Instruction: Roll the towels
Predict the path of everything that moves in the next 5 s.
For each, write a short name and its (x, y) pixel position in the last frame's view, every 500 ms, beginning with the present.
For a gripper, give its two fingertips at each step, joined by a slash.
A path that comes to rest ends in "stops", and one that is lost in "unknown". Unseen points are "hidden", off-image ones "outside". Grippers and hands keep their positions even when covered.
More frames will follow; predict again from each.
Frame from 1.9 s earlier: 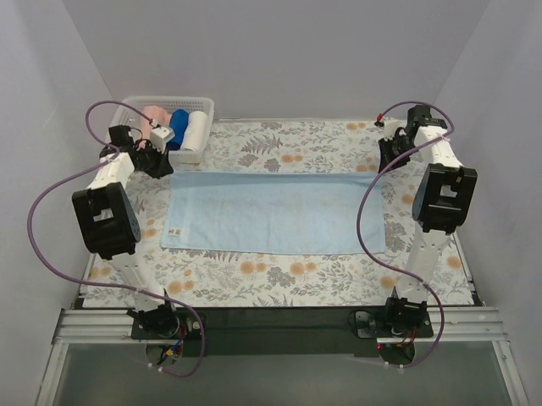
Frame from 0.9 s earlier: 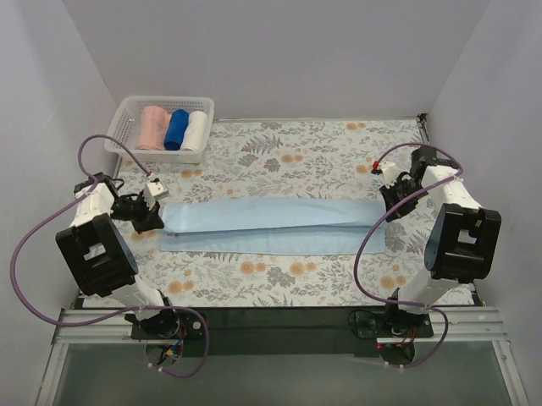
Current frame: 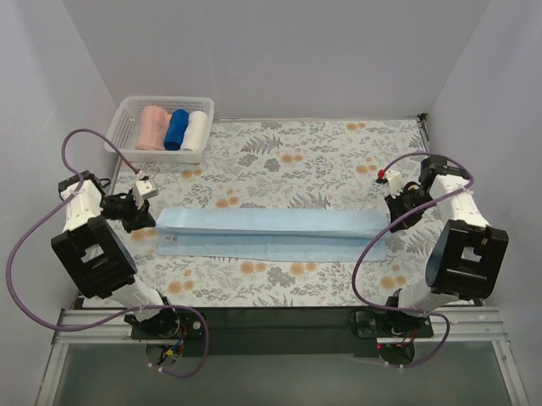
light blue towel: (273, 234) (273, 237) (273, 237) (273, 237) (273, 238) (273, 238) (273, 236) (277, 228) (277, 227) (279, 225) (282, 219)
robot's left gripper: (155, 222)/(156, 224) (159, 244)/(160, 246) (155, 234)/(156, 236) (149, 231)/(150, 233) (152, 243)/(156, 250) (151, 213)/(158, 223) (166, 222)/(172, 226) (163, 205)/(172, 210) (158, 195)/(172, 204) (162, 202)/(176, 211) (180, 204)/(185, 206)
robot's right gripper: (392, 230)/(393, 229) (388, 251)/(389, 251) (389, 243)/(389, 242) (393, 239)/(394, 239) (387, 250)/(391, 247) (383, 219)/(391, 213) (372, 227)/(379, 225) (375, 217)/(383, 214) (383, 207)/(389, 205) (383, 200)/(384, 200) (381, 186)/(386, 185)

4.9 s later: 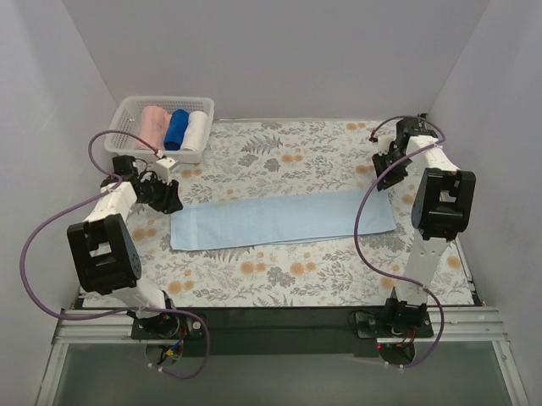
robot's left gripper: (176, 203)/(183, 207) (180, 208)/(190, 211) (176, 199)/(189, 204) (175, 199)/(189, 205) (172, 197)/(191, 206) (172, 195)/(192, 203) (174, 200)/(194, 206) (173, 201)/(194, 207) (173, 201)/(193, 207) (181, 195)/(195, 203) (215, 229)/(218, 232)
robot's right gripper: (379, 189)/(384, 188) (389, 206)/(400, 204) (378, 214)/(391, 214) (377, 215)/(378, 215) (406, 206)/(407, 206) (354, 203)/(355, 203) (318, 217)/(318, 217) (310, 209)/(310, 209) (299, 214)/(304, 213) (310, 206)/(311, 205) (338, 225)/(340, 225)

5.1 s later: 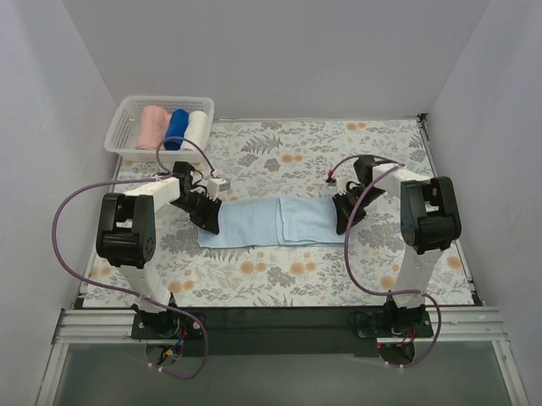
light blue towel: (272, 222) (268, 207) (279, 213) (280, 212) (273, 208) (271, 207) (271, 210) (273, 219) (276, 226) (276, 217) (275, 215)
robot's left gripper: (216, 230)/(219, 232) (229, 172)/(237, 178) (245, 194)/(249, 198) (250, 186)/(253, 188) (244, 169)/(253, 180) (269, 241)/(267, 257) (275, 263)/(272, 273) (273, 286)/(272, 289) (280, 266)/(279, 268) (273, 237)/(273, 239) (271, 231)/(271, 236)
robot's right gripper: (337, 234)/(338, 233) (312, 256)/(314, 254) (322, 231)/(324, 229) (312, 256)/(313, 255) (297, 245)/(299, 242) (286, 227)/(289, 226) (286, 235)/(289, 234) (290, 249)/(293, 248) (303, 206)/(310, 203) (309, 206)/(314, 203) (298, 223)/(301, 222)

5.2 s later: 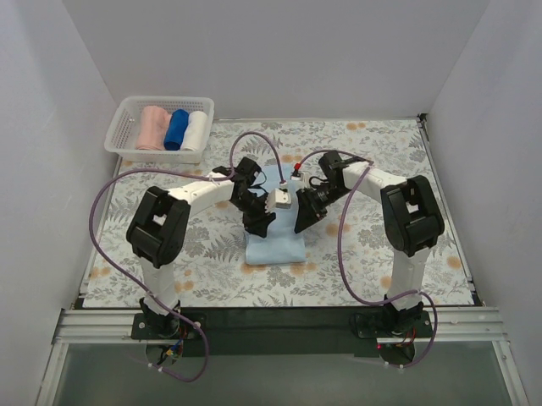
robot's left gripper: (266, 227)/(266, 237) (253, 207)/(254, 231) (249, 196)/(259, 218) (232, 182)/(244, 201) (226, 188)/(238, 213) (241, 203)/(248, 235) (249, 235)/(247, 261) (268, 251)/(262, 271) (271, 250)/(267, 263) (269, 267)/(268, 271) (264, 264)/(264, 267)
robot's right gripper: (294, 231)/(297, 230) (294, 232)/(298, 230) (265, 232)/(268, 231) (250, 252)/(253, 255) (253, 238)/(254, 241) (271, 255)/(273, 258) (266, 225)/(267, 225) (272, 240)/(273, 240) (272, 241)/(273, 241) (276, 224)/(282, 223) (308, 210)/(315, 200)

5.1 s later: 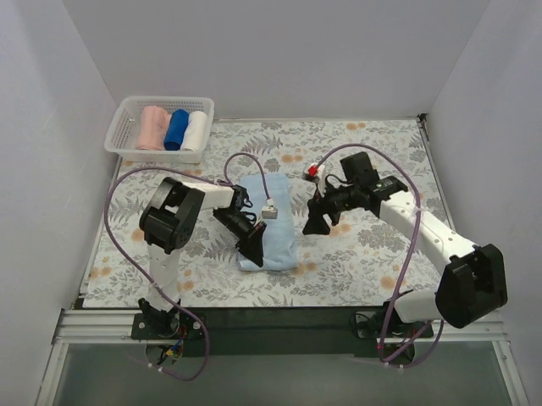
robot's left gripper: (263, 264)/(263, 265) (261, 262)/(261, 263) (261, 262)/(260, 263) (255, 245)/(254, 251) (247, 224)/(247, 245) (268, 245)/(262, 266) (265, 256)/(261, 269) (266, 266)/(264, 271) (265, 263)/(264, 267) (265, 260)/(264, 262) (265, 259)/(264, 260)
robot's right gripper: (302, 231)/(307, 217) (273, 266)/(272, 244) (275, 264)/(274, 259) (278, 261)/(278, 260) (278, 266)/(278, 265) (278, 263)/(278, 263) (278, 262)/(278, 263) (283, 254)/(285, 254) (309, 218)/(315, 210) (290, 251)/(291, 232) (279, 264)/(278, 253)

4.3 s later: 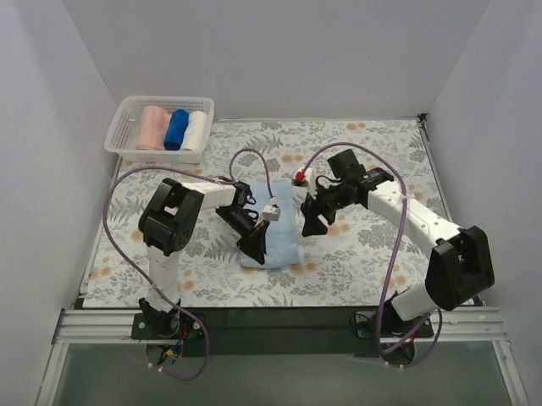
light blue towel: (270, 225) (269, 225) (267, 224) (267, 226) (269, 230) (272, 231) (273, 230) (274, 230) (275, 234) (273, 237) (271, 238)
robot's left gripper: (265, 261)/(264, 264) (265, 259)/(264, 260) (261, 255)/(260, 259) (235, 214)/(237, 237) (252, 245)/(244, 278) (266, 253)/(259, 272) (268, 258)/(265, 267) (269, 256)/(268, 263) (272, 262)/(271, 264) (269, 264)/(269, 265) (261, 252)/(260, 258)
robot's right gripper: (302, 233)/(306, 219) (278, 262)/(277, 241) (276, 260)/(276, 258) (274, 260)/(274, 259) (273, 263)/(273, 263) (276, 264)/(276, 264) (286, 247)/(291, 244) (317, 205)/(326, 188) (296, 255)/(298, 233) (283, 270)/(282, 253) (279, 263)/(279, 260)

